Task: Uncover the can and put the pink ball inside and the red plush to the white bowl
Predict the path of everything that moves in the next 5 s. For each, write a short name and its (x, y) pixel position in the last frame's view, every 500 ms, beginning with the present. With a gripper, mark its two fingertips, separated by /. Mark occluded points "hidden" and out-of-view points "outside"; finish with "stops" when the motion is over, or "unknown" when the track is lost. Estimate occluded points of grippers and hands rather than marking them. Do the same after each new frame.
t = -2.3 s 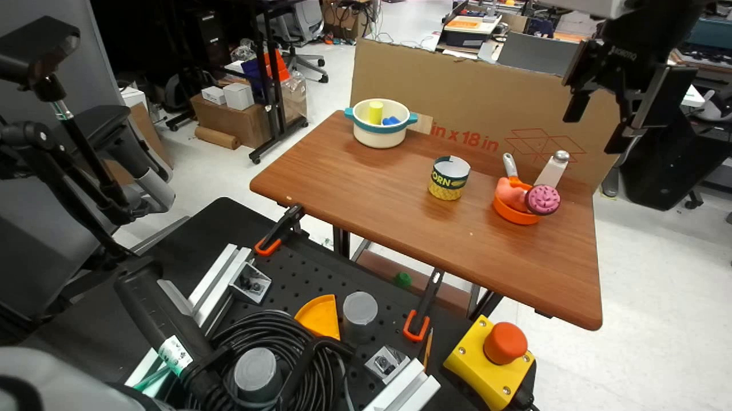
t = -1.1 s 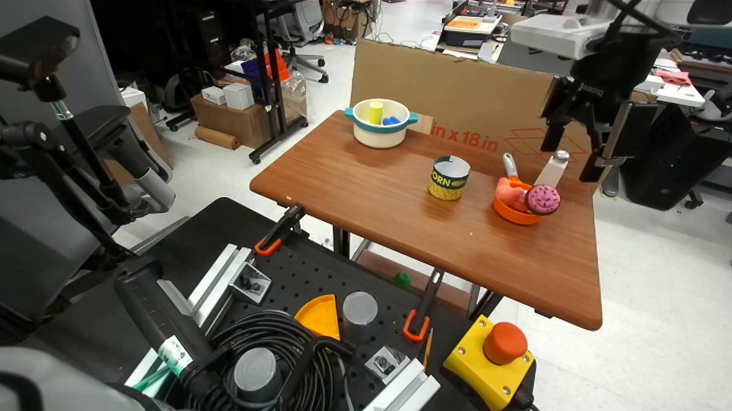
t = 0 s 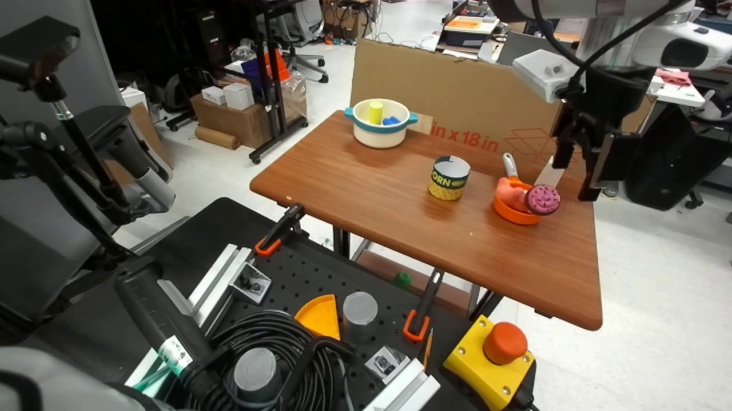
pink cupcake-shaped ball: (543, 200) (543, 200) (543, 200) (543, 200) (543, 200) (537, 205) (536, 205) (542, 185) (526, 168) (504, 152) (482, 137)
gripper: (584, 199)/(560, 170) (576, 199)/(551, 170) (570, 198)/(545, 170) (567, 207)/(542, 178) (563, 216)/(538, 188) (555, 214)/(542, 199) (556, 213)/(542, 198) (562, 194)/(546, 180) (557, 164)/(539, 151) (519, 148)/(500, 137) (502, 139)/(481, 127)

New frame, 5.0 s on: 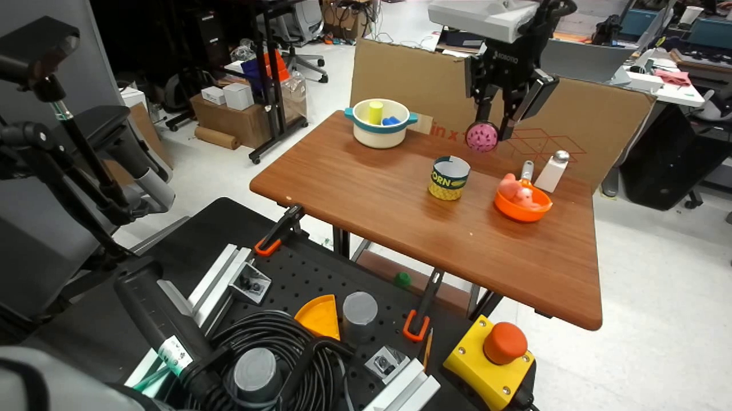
pink cupcake-shaped ball: (482, 137) (462, 157) (449, 175) stops
gripper: (502, 139)/(481, 127) (487, 135)/(468, 123) (497, 137)/(460, 116) (505, 136)/(464, 113) (543, 143)/(499, 118) (543, 142)/(499, 117) (558, 162)/(512, 138) (560, 189)/(515, 164) (553, 193)/(509, 169) (541, 193)/(507, 174) (526, 194)/(516, 188)

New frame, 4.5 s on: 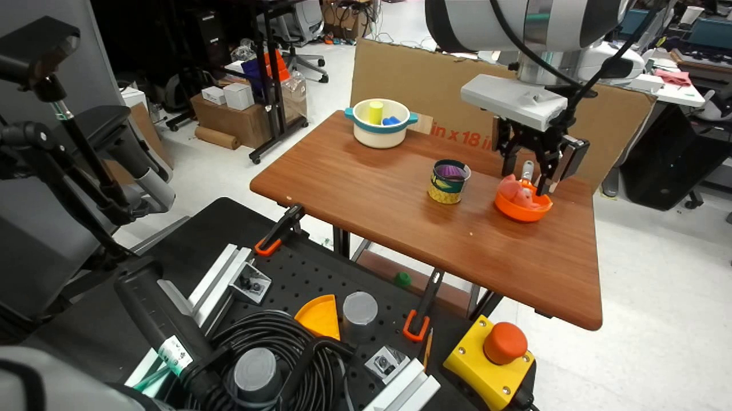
red plush toy: (517, 192) (520, 196) (520, 186) (519, 166) (508, 141) (452, 125) (425, 113) (414, 110) (401, 112) (384, 111) (368, 93)
gripper: (540, 194)/(507, 175) (525, 193)/(517, 188) (522, 186)/(522, 186) (521, 155)/(520, 155) (514, 132)/(514, 132) (456, 115)/(456, 114) (422, 105)/(422, 105) (419, 98)/(419, 98) (409, 98)/(409, 98) (384, 102)/(384, 102) (364, 83)/(363, 83)

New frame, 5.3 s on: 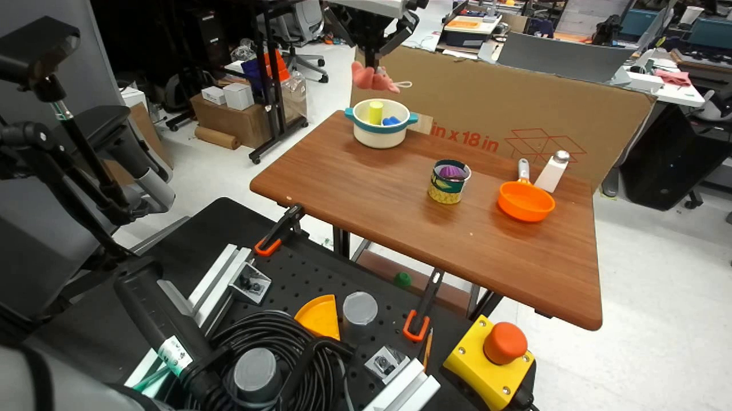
red plush toy: (373, 79) (401, 85) (415, 94) (421, 107) (423, 105) (419, 117) (412, 124) (408, 124) (405, 122) stops
gripper: (373, 69)/(372, 69) (398, 73)/(398, 72) (414, 84)/(414, 84) (420, 97)/(420, 97) (422, 95)/(422, 95) (418, 105)/(418, 105) (412, 114)/(412, 114) (411, 113)/(411, 113) stops

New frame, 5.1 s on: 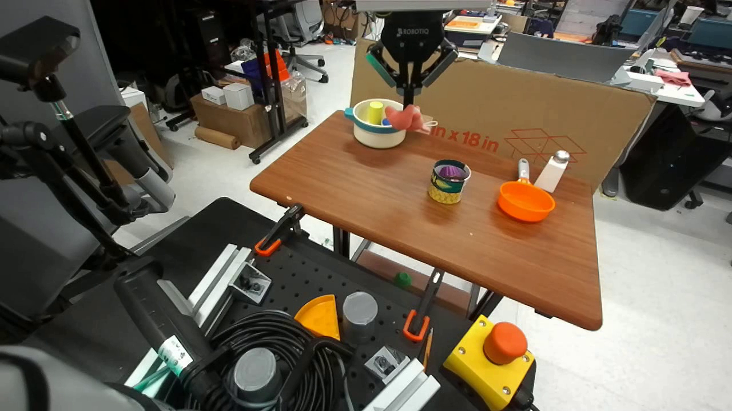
red plush toy: (406, 118) (407, 99) (408, 94) (400, 101) (390, 109) (384, 114) (382, 117) stops
gripper: (408, 109)/(408, 109) (410, 90)/(409, 90) (410, 84)/(409, 84) (407, 86)/(407, 86) (391, 85)/(391, 85) (399, 87)/(381, 85) (421, 83)/(379, 77) (432, 83)/(382, 79) (431, 97)/(377, 93) (416, 107)/(361, 100) (408, 121)/(352, 113)

